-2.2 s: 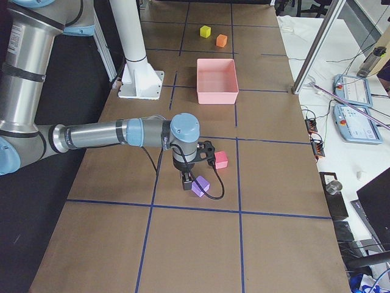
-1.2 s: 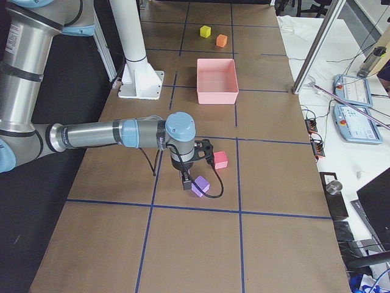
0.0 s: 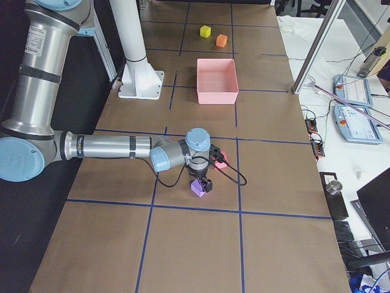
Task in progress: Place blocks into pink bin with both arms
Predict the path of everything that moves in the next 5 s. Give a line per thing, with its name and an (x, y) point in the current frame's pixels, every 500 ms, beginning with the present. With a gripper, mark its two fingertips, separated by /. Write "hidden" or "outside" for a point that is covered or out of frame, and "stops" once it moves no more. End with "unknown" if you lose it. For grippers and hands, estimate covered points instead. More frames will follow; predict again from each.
purple block: (199, 187) (199, 187) (199, 187) (199, 186) (198, 186) (199, 175) (200, 153) (202, 119) (204, 85) (206, 77) (207, 83)
robot's left gripper: outside outside outside outside outside outside outside outside outside outside (210, 2)/(206, 7)
robot's right gripper: (192, 175)/(204, 190) (192, 175)/(205, 188) (198, 178)/(210, 191) (197, 177)/(210, 189) (194, 177)/(205, 190) (195, 176)/(203, 184) (195, 146)/(202, 154) (199, 102)/(201, 111) (203, 72)/(203, 80) (206, 71)/(205, 78) (206, 68)/(204, 80)

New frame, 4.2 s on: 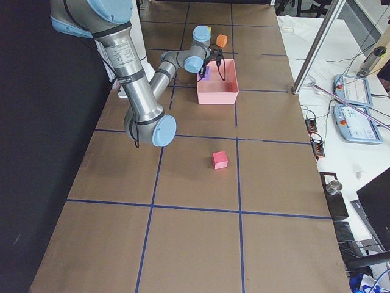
purple block: (205, 73) (206, 79) (208, 85) (209, 89) (209, 89) (209, 89) (209, 89) hidden hidden hidden (209, 89)
yellow block: (205, 32) hidden hidden hidden hidden hidden (207, 32) (213, 35) (219, 37) (218, 48) (216, 61)
robot's left gripper: outside outside/(206, 1) (211, 6)/(206, 10) (210, 18)/(204, 21) (206, 24)/(200, 28) (204, 28)/(198, 32) (205, 32)/(200, 35) (208, 35)/(205, 37) (219, 37)/(217, 39) (217, 51)/(216, 53) (216, 60)/(214, 63)
robot's right gripper: (205, 69)/(203, 77) (206, 71)/(204, 79) (206, 67)/(204, 79) (210, 68)/(206, 82) (210, 71)/(207, 85) (210, 71)/(207, 85) (210, 72)/(206, 86) (210, 75)/(207, 89) (214, 88)/(213, 102) (219, 108)/(220, 123) (218, 130)/(221, 145)

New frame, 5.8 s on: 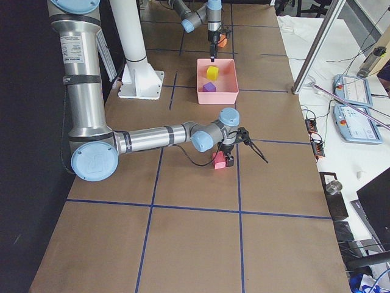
pink-red block: (220, 160) (220, 160) (219, 159) (218, 143) (217, 117) (215, 93) (213, 78) (221, 85) (228, 93) stops
robot's left gripper: (215, 59)/(213, 63) (215, 59)/(213, 63) (215, 59)/(213, 63) (214, 59)/(213, 63) (214, 54)/(212, 56) (218, 42)/(215, 44) (221, 35)/(217, 39) (221, 31)/(215, 36) (223, 30)/(217, 35) (225, 30)/(220, 36) (224, 33)/(221, 39)
robot's right gripper: (221, 150)/(227, 164) (222, 148)/(227, 162) (217, 150)/(222, 164) (215, 154)/(219, 164) (217, 129)/(221, 138) (212, 87)/(214, 96) (211, 76)/(212, 83) (218, 80)/(218, 88) (221, 77)/(222, 88) (218, 82)/(218, 95) (216, 85)/(216, 98)

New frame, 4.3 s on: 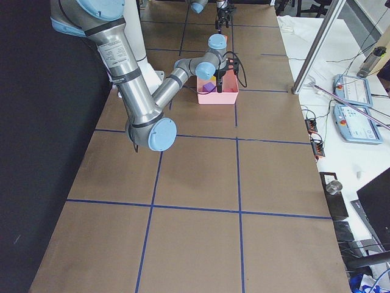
orange block: (221, 41) (221, 41) (221, 41) (221, 41) (221, 41) hidden hidden hidden (225, 78) stops
robot's left gripper: (225, 29)/(219, 35) (225, 32)/(221, 38) (224, 37)/(220, 43) (223, 41)/(219, 46) (222, 43)/(219, 46) (223, 48)/(223, 49) (218, 62)/(218, 63) (216, 60)/(216, 62) (217, 43)/(216, 45) (218, 22)/(214, 25) (217, 0)/(213, 4)
robot's right gripper: (219, 80)/(220, 92) (216, 85)/(216, 98) (216, 85)/(216, 98) (216, 85)/(216, 98) (215, 86)/(214, 99) (213, 88)/(213, 101) (213, 89)/(213, 102) (213, 91)/(213, 104) (213, 100)/(213, 114) (214, 120)/(216, 135) (202, 156)/(206, 175)

